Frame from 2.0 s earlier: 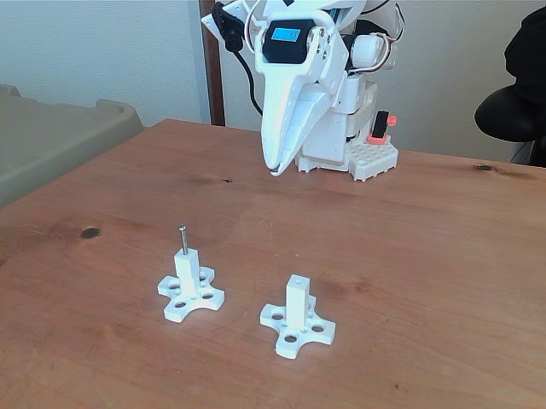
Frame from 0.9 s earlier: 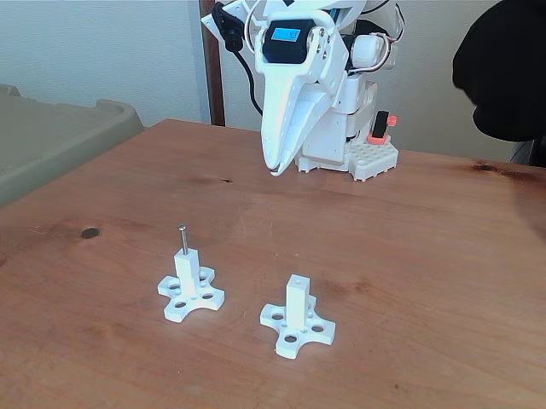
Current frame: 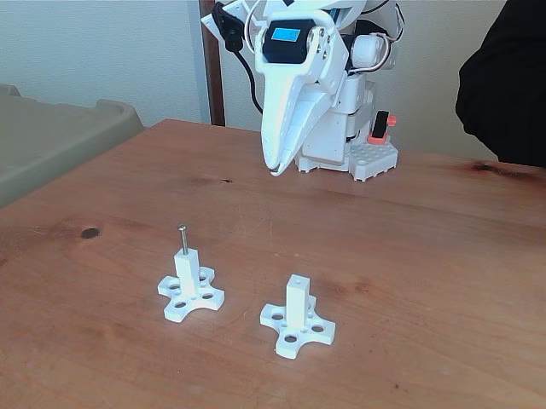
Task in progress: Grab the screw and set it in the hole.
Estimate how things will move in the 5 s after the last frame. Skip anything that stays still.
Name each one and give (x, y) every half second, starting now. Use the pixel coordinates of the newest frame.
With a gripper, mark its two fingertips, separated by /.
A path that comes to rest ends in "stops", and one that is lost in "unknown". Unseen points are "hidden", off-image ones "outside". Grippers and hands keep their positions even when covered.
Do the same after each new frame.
gripper: (278, 174)/(278, 174) (281, 174)/(281, 174) (281, 174)/(281, 174) (282, 175)/(282, 175) (274, 152)/(274, 152) (238, 122)/(237, 122) (193, 131)/(188, 131) (192, 156)/(178, 158) (204, 186)/(186, 192) (200, 202)/(179, 210) (184, 208)/(160, 216)

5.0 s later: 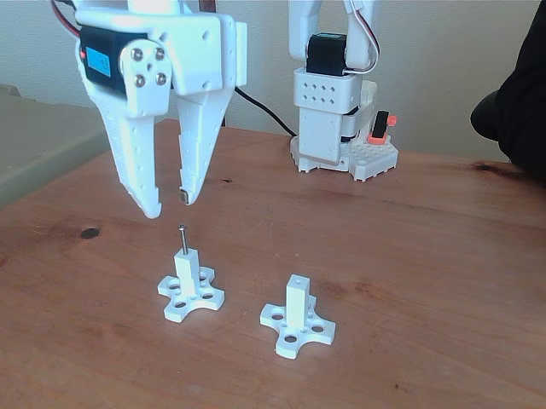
gripper: (184, 208)/(160, 216) (188, 210)/(165, 219) (191, 216)/(169, 226) (193, 219)/(170, 229) (195, 225)/(174, 236) (193, 229)/(171, 239) (196, 236)/(175, 247) (194, 238)/(174, 248) (194, 243)/(177, 252) (194, 242)/(181, 249) (191, 243)/(185, 247)

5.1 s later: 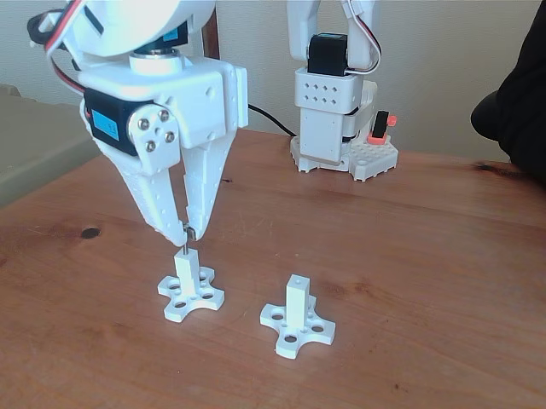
silver metal screw: (185, 239) (184, 240) (177, 237) (185, 234) (229, 239) (267, 250) (281, 256) (290, 261) (298, 267) stops
gripper: (191, 243)/(185, 247) (185, 247)/(182, 249) (180, 243)/(178, 244) (185, 235)/(183, 236) (233, 240)/(231, 241) (278, 250)/(276, 251) (299, 260)/(298, 262) (301, 262)/(300, 263) (308, 266)/(307, 268) stops

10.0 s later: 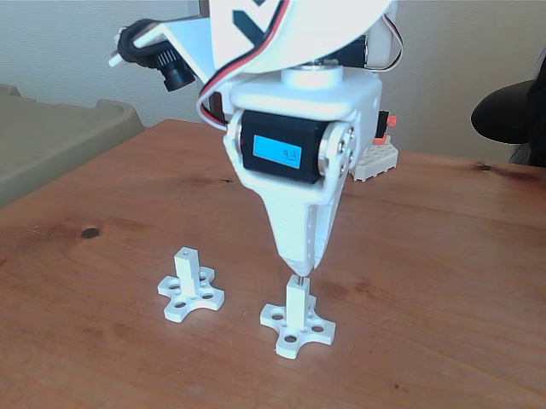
gripper: (312, 272)/(311, 273) (312, 272)/(311, 273) (310, 271)/(309, 273) (308, 271)/(307, 272) (308, 267)/(308, 269) (308, 270)/(307, 272) (307, 273)/(306, 275) (307, 275)/(300, 284) (309, 268)/(298, 283) (314, 254)/(287, 295) (314, 210)/(276, 250)

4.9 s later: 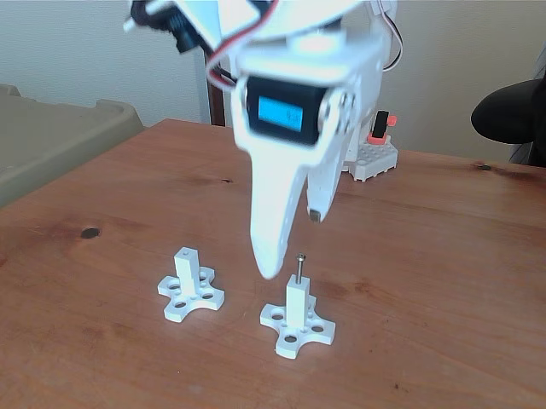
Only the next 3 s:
gripper: (317, 226)/(280, 271) (280, 155)/(237, 174) (279, 163)/(279, 163) (290, 163)/(290, 163) (280, 168)/(280, 168) stops

